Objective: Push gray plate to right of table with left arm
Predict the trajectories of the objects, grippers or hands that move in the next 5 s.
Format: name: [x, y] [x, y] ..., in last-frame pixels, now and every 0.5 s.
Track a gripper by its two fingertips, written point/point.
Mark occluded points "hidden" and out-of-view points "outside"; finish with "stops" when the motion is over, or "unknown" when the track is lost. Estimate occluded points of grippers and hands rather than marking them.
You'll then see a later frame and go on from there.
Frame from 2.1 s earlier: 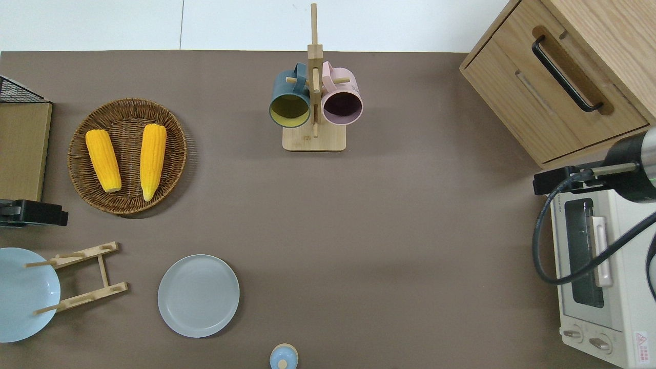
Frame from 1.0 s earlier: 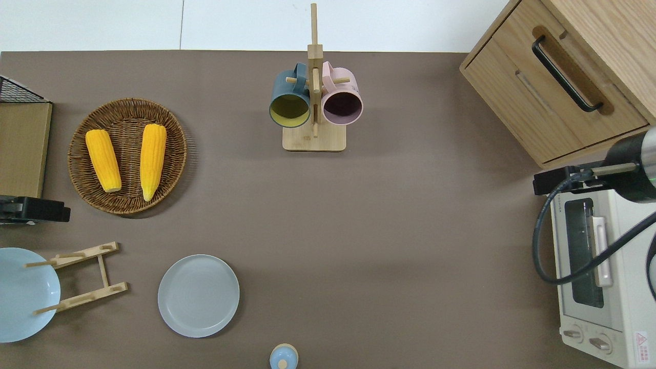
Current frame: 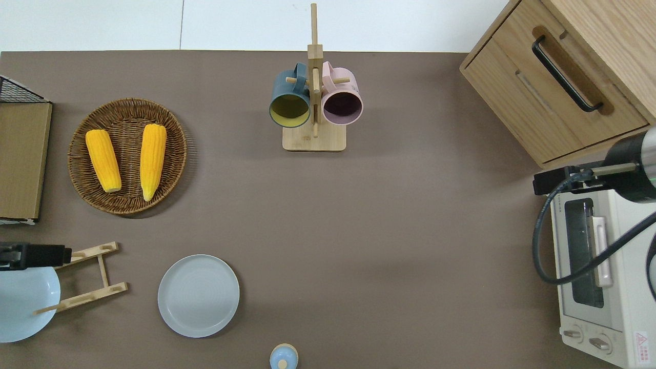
gray plate: [199, 295] [199, 295] [199, 295] [199, 295] [199, 295] [199, 295] [199, 295] [199, 295] [201, 291] [208, 281] [225, 275]
robot's left gripper: [68, 257]/[10, 258] [105, 286]/[52, 287] [132, 287]/[85, 288] [153, 289]/[110, 290] [161, 289]/[120, 289] [172, 285]/[134, 285] [181, 284]/[144, 284] [178, 284]/[154, 284] [170, 283]/[164, 283] [173, 282]/[170, 283] [191, 278]/[188, 279]

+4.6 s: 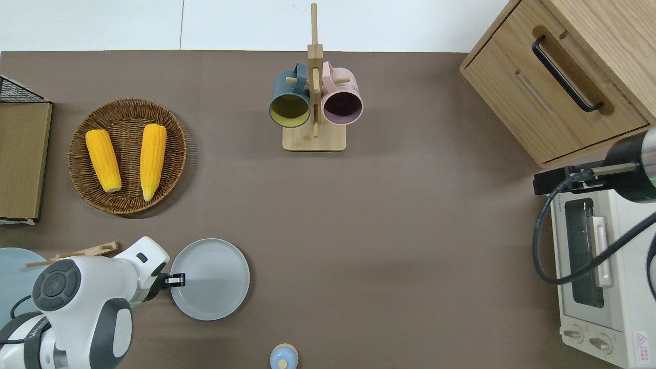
gray plate: [209, 279] [229, 274] [249, 270] [273, 267] [305, 268] [333, 263] [353, 258] [372, 254] [382, 252] stops
robot's left gripper: [176, 282]/[173, 282] [195, 278]/[192, 278] [215, 276]/[212, 277] [238, 276]/[235, 277] [272, 278]/[269, 278] [299, 274]/[296, 275] [323, 271]/[320, 272] [341, 269]/[338, 270] [351, 267]/[348, 268] [353, 266]/[348, 269] [365, 259]/[334, 272]

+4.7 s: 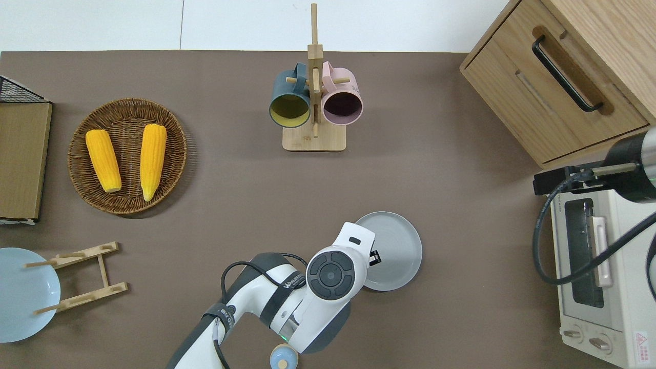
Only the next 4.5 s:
robot's left gripper: [360, 263]/[346, 270] [365, 257]/[331, 271] [344, 253]/[307, 266] [309, 249]/[268, 262] [243, 246]/[195, 256] [183, 240]/[133, 247] [105, 237]/[49, 238] [52, 234]/outside [41, 233]/outside [40, 235]/outside

